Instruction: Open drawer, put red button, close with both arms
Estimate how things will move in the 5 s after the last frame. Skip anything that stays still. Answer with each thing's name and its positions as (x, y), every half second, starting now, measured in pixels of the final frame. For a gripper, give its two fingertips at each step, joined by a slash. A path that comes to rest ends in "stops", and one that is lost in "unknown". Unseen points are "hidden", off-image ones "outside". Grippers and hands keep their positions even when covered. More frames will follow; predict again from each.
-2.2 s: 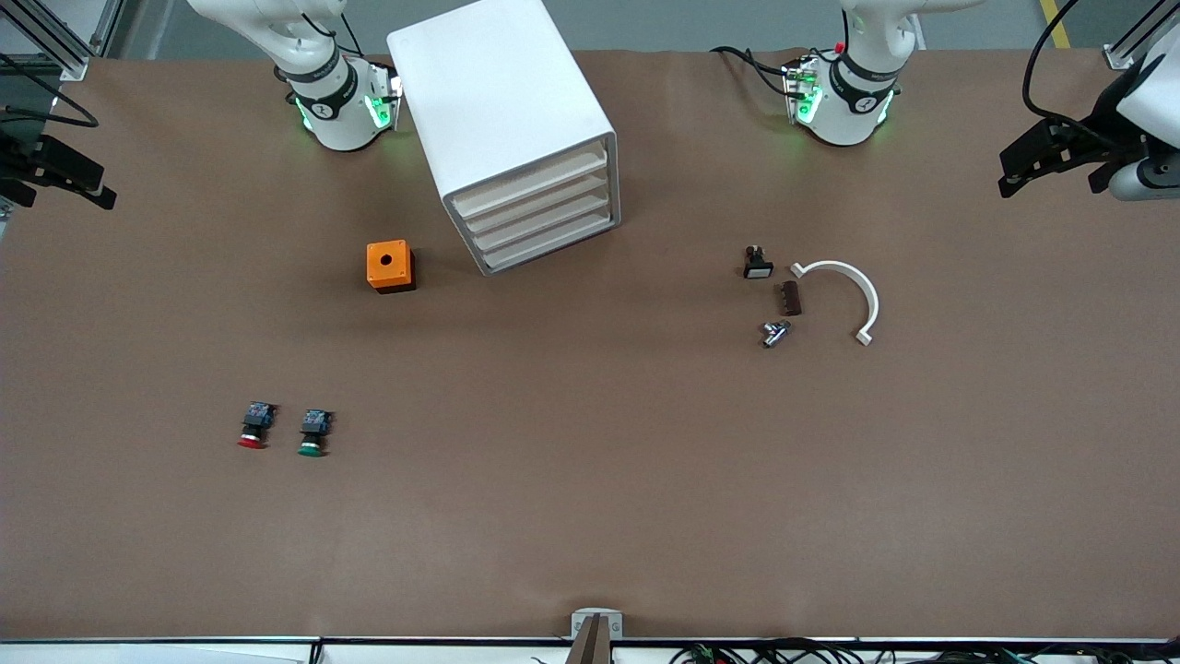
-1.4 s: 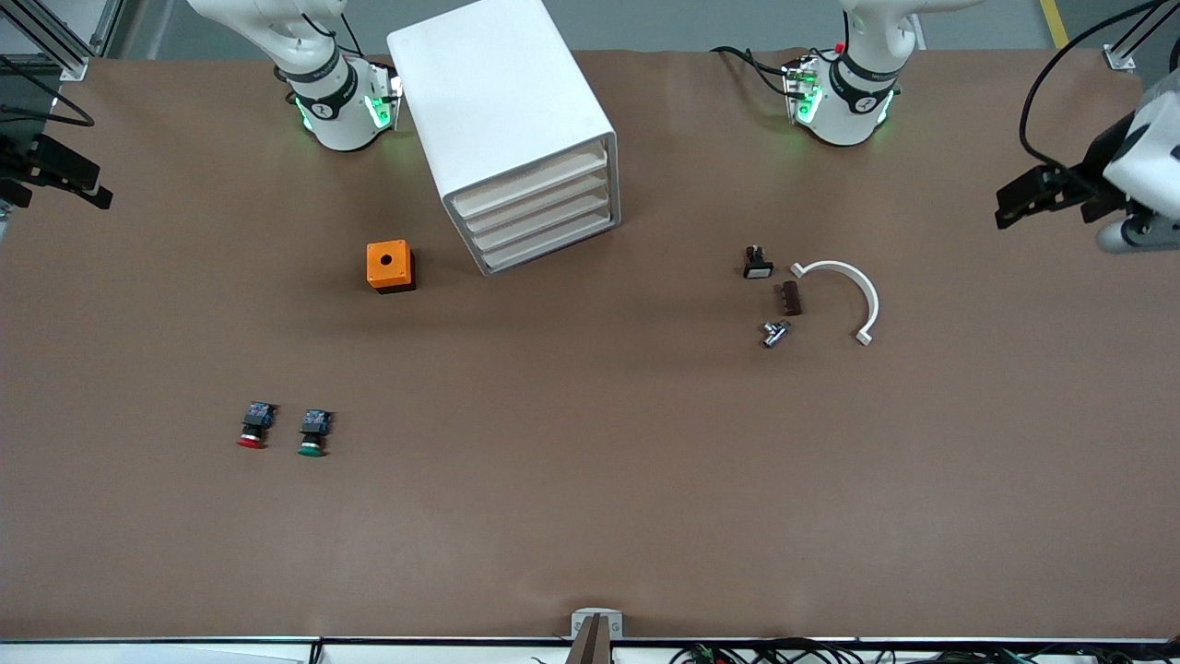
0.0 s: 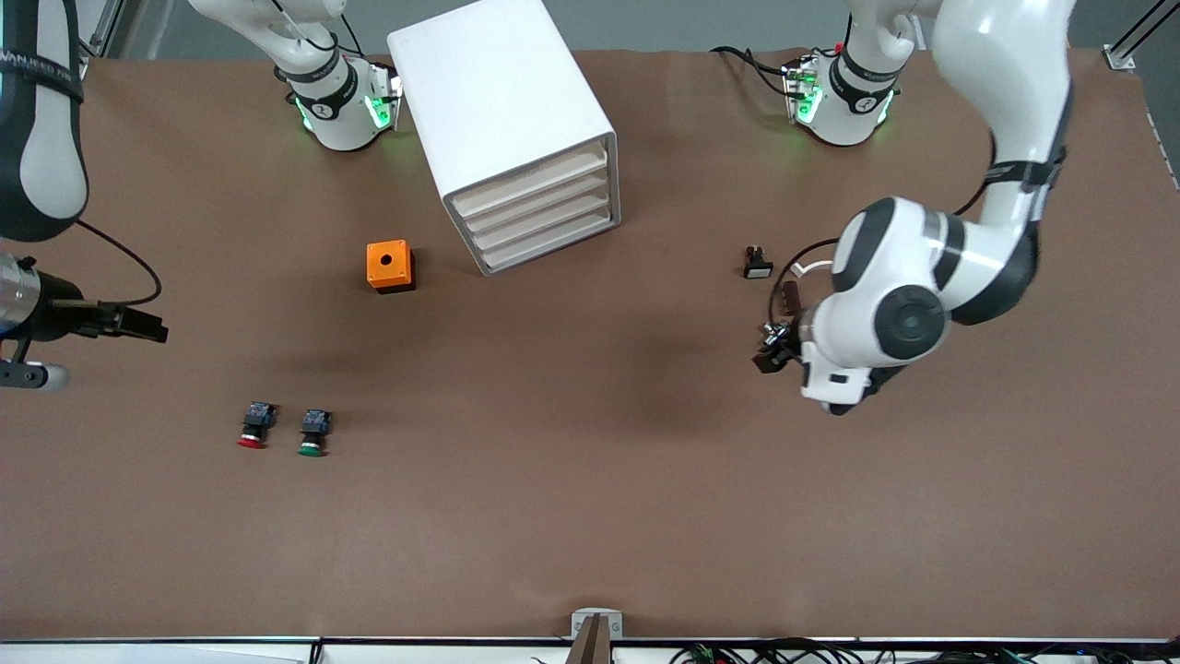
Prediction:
red push button: (256, 424) (256, 424) (256, 424) (256, 424) (256, 424) (256, 424) (256, 424) (261, 419) (327, 378) (392, 337) (452, 304)
white drawer: (513, 153) (513, 153) (513, 153) (513, 153) (513, 153) (513, 153) (516, 161) (535, 204) (540, 216) (546, 228) (549, 236)
robot's left gripper: (762, 352)/(805, 318) (674, 330)/(691, 282) (607, 295)/(608, 249) (570, 246)/(563, 220) (557, 205)/(551, 186) (553, 193)/(549, 181) (554, 198)/(553, 193) (577, 251)/(575, 245) (592, 288)/(590, 280) (614, 324)/(607, 288) (665, 372)/(661, 322)
robot's right gripper: (100, 331)/(163, 335) (140, 378)/(196, 387) (200, 407)/(250, 417) (222, 410)/(269, 421) (233, 405)/(279, 416) (229, 408)/(271, 418) (237, 408)/(273, 417) (251, 407)/(271, 412) (265, 390)/(285, 398) (376, 321)/(395, 336) (484, 270)/(499, 288)

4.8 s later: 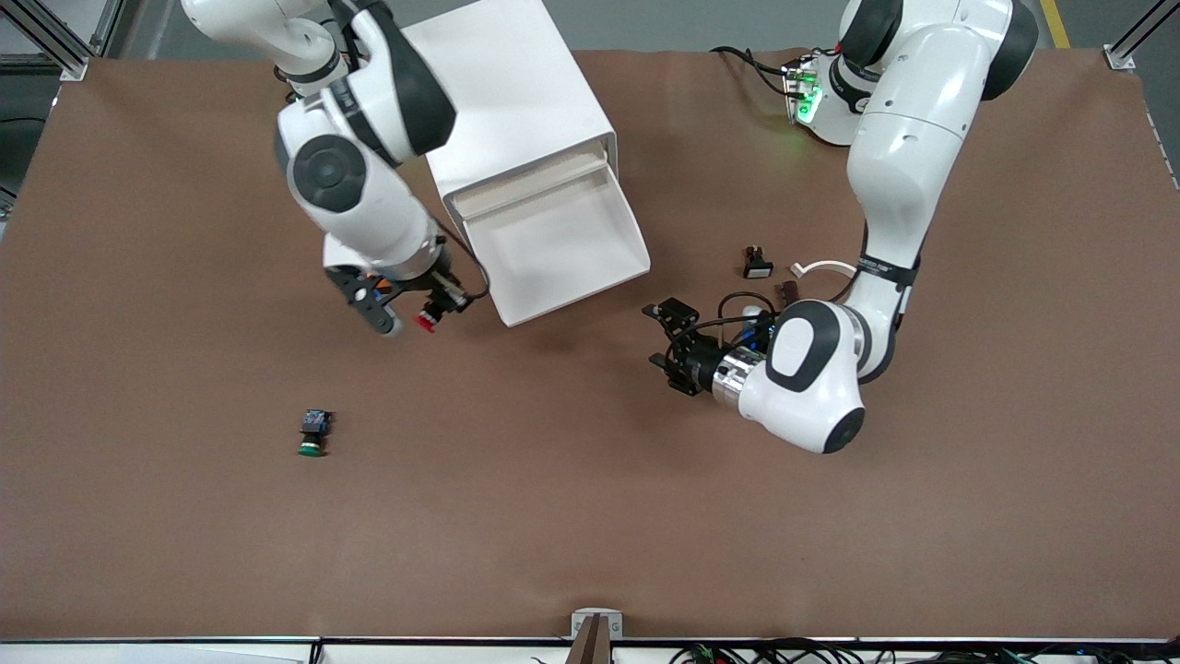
red push button: (435, 310) (486, 291) (537, 272) (560, 264) (560, 264) (560, 264) (550, 242) hidden hidden hidden hidden
white drawer: (549, 236) (549, 236) (549, 236) (549, 236) (549, 236) (549, 236) (539, 213) (523, 177) (514, 156) stops
robot's left gripper: (652, 356)/(646, 310) (695, 388)/(696, 332) (705, 385)/(715, 328) (697, 387)/(724, 337) (627, 382)/(665, 345) (576, 336)/(623, 318) (553, 297)/(601, 284) (537, 262)/(583, 251) (521, 235)/(566, 224) (523, 236)/(569, 224) (595, 305)/(644, 284)
robot's right gripper: (448, 283)/(465, 300) (529, 248)/(540, 268) (569, 247)/(578, 266) (569, 241)/(584, 273) (513, 244)/(546, 287) (349, 273)/(407, 298) (198, 290)/(264, 300) (112, 297)/(180, 299) (91, 300)/(162, 299) (68, 296)/(142, 296) (37, 243)/(115, 243)

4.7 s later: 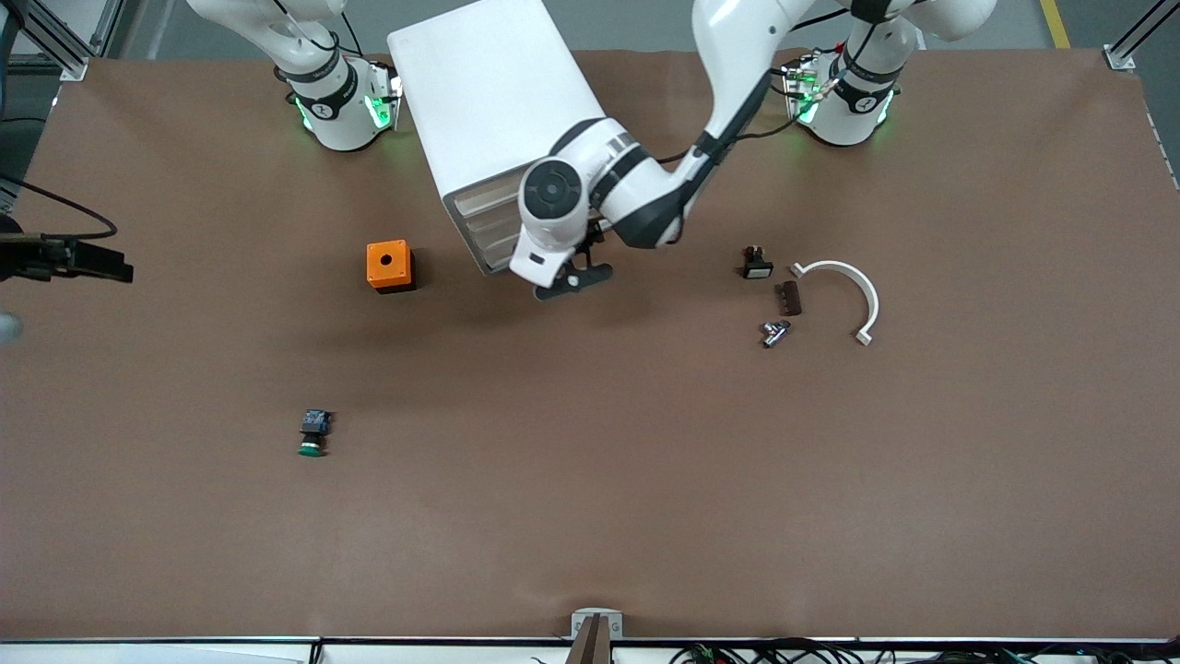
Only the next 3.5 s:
robot's left gripper: (533, 258)/(579, 243) (648, 329)/(701, 308) (793, 380)/(855, 357) (986, 339)/(1064, 325) (1052, 278)/(1135, 269) (1040, 230)/(1119, 223) (1022, 224)/(1101, 218) (1012, 222)/(1091, 217)
robot's right gripper: (55, 277)/(130, 277) (26, 233)/(105, 234) (30, 235)/(109, 234) (29, 230)/(107, 228) (29, 222)/(105, 222) (19, 215)/(95, 217) (25, 206)/(100, 208) (27, 206)/(101, 208)

